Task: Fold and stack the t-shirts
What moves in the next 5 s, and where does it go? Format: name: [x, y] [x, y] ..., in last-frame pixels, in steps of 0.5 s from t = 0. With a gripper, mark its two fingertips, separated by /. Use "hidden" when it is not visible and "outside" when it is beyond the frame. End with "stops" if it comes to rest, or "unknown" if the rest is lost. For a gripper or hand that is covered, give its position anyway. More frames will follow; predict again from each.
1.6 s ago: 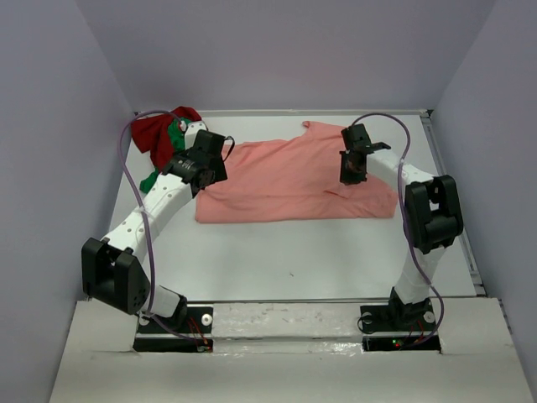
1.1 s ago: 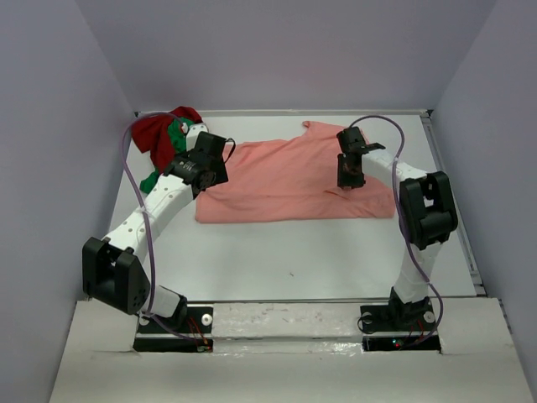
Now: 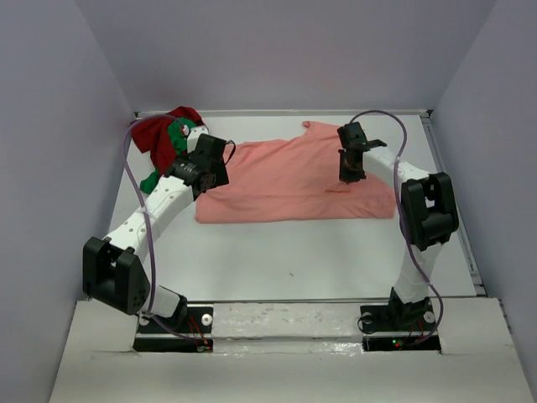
pink t-shirt: [299, 181] [298, 178] [297, 176] [297, 175] [297, 175] [297, 175] [298, 176] [300, 179] [302, 196] stops
robot's left gripper: [195, 184]/[217, 179] [196, 185]/[218, 180] [198, 188]/[220, 184] [210, 188]/[220, 187] [230, 169]/[230, 169] [235, 170]/[235, 170] [242, 169]/[242, 169] [247, 175]/[247, 175] [250, 202]/[250, 202] [242, 203]/[242, 203] [234, 141]/[240, 140]
robot's right gripper: [348, 181]/[348, 181] [339, 167]/[339, 167] [328, 160]/[332, 159] [341, 158]/[341, 158] [357, 163]/[357, 163] [359, 165]/[359, 165] [351, 176]/[351, 176] [352, 184]/[352, 184] [357, 201]/[357, 201] [359, 211]/[359, 211] [345, 148]/[356, 149]

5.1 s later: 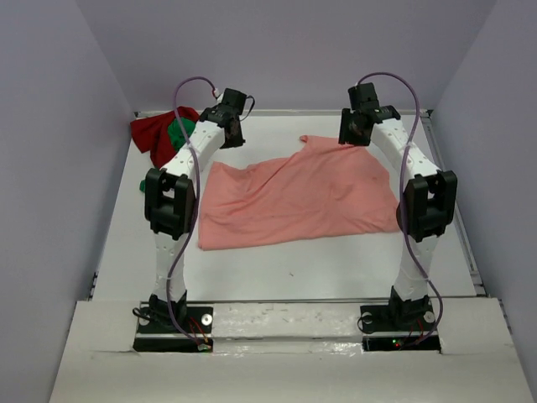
robot's left gripper: [230, 147]/[235, 146] [221, 159]/[225, 158] [221, 154]/[221, 154] [250, 169]/[250, 169] [249, 178]/[249, 178] [227, 170]/[227, 170] [234, 172]/[234, 172] [238, 186]/[238, 186] [248, 207]/[248, 207] [248, 227]/[248, 227] [255, 231]/[255, 231]
robot's right gripper: [344, 143]/[355, 144] [350, 129]/[361, 130] [362, 149]/[362, 149] [363, 164]/[363, 164] [365, 170]/[365, 170] [368, 185]/[368, 185] [365, 192]/[365, 192] [364, 196]/[364, 196] [364, 196]/[364, 196] [363, 196]/[363, 196] [359, 199]/[359, 199]

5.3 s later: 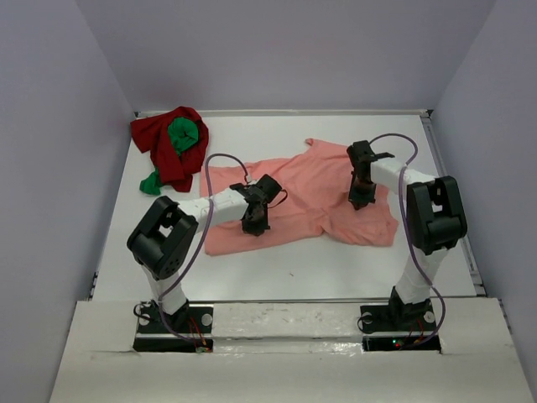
pink t-shirt: [300, 201] [298, 208] [298, 209] [299, 209] [300, 210] [300, 210] [300, 210] [301, 211] [289, 224] stops
robot's left gripper: [258, 234]/[258, 234] [255, 260]/[255, 260] [258, 245]/[258, 245] [266, 243]/[266, 243] [267, 235]/[267, 235] [268, 238]/[268, 238] [277, 240]/[277, 240] [275, 244]/[275, 244] [255, 260]/[255, 260] [265, 215]/[265, 215] [261, 166]/[261, 166]
robot's right gripper: [357, 208]/[357, 208] [362, 227]/[362, 227] [362, 227]/[362, 227] [366, 240]/[366, 240] [381, 247]/[381, 247] [371, 213]/[371, 213] [353, 181]/[353, 181] [359, 171]/[359, 171] [356, 177]/[356, 177] [345, 160]/[348, 160] [356, 155]/[363, 157]

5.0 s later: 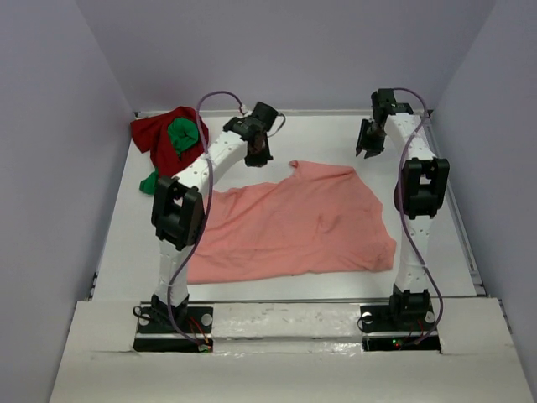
pink t-shirt: [287, 227] [287, 227] [287, 227] [287, 227] [287, 227] [287, 227] [288, 228] [292, 225] [298, 218] stops
robot's left gripper: [261, 166]/[261, 166] [237, 146]/[237, 146] [230, 136]/[230, 136] [230, 140]/[230, 140] [229, 140]/[229, 140] [229, 150]/[229, 150] [230, 164]/[230, 164] [226, 172]/[226, 172] [226, 169]/[226, 169] [229, 160]/[229, 160] [244, 155]/[244, 155]
robot's right gripper: [356, 155]/[363, 157] [352, 146]/[358, 148] [346, 159]/[353, 162] [339, 163]/[346, 166] [329, 171]/[329, 171] [335, 178]/[335, 178] [346, 185]/[346, 185] [348, 161]/[348, 161] [350, 162]/[355, 161] [346, 161]/[357, 159] [339, 145]/[349, 144]

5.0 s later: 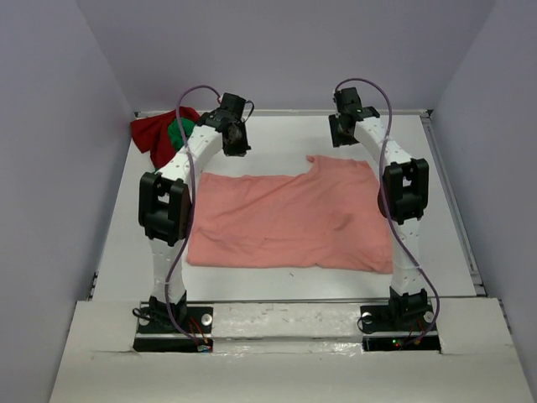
robot's left gripper: [244, 155]/[244, 155] [246, 162]/[246, 162] [237, 165]/[237, 165] [238, 166]/[238, 166] [237, 167]/[237, 167] [236, 168]/[236, 168] [232, 166]/[232, 166] [210, 172]/[210, 172] [198, 177]/[198, 177] [196, 178]/[201, 176] [201, 172]/[207, 170]
robot's right gripper: [339, 145]/[349, 143] [340, 152]/[351, 150] [348, 154]/[358, 153] [342, 158]/[351, 157] [336, 152]/[347, 151] [337, 161]/[348, 160] [337, 161]/[345, 160] [341, 160]/[341, 160] stops

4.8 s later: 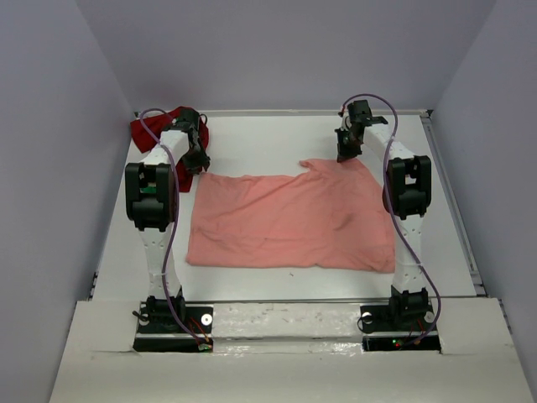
pink t-shirt: [298, 218] [298, 218] [298, 218] [298, 218] [298, 218] [298, 219] [297, 221] [296, 224] [295, 230] [297, 235] [296, 238]
robot's left gripper: [200, 173]/[205, 171] [202, 168]/[208, 166] [198, 171]/[203, 169] [204, 172]/[205, 172] [202, 173]/[202, 173] [203, 167]/[203, 167] [195, 179]/[195, 179] [191, 186]/[191, 186] [186, 194]/[186, 194] [189, 213]/[189, 213] [188, 223]/[188, 223]
robot's right gripper: [337, 161]/[337, 161] [337, 161]/[337, 161] [337, 161]/[337, 161] [337, 161]/[337, 161] [340, 164]/[340, 164] [354, 157]/[354, 157] [353, 173]/[353, 173] [358, 185]/[358, 185] [364, 192]/[364, 192] [364, 204]/[364, 204] [358, 225]/[358, 225]

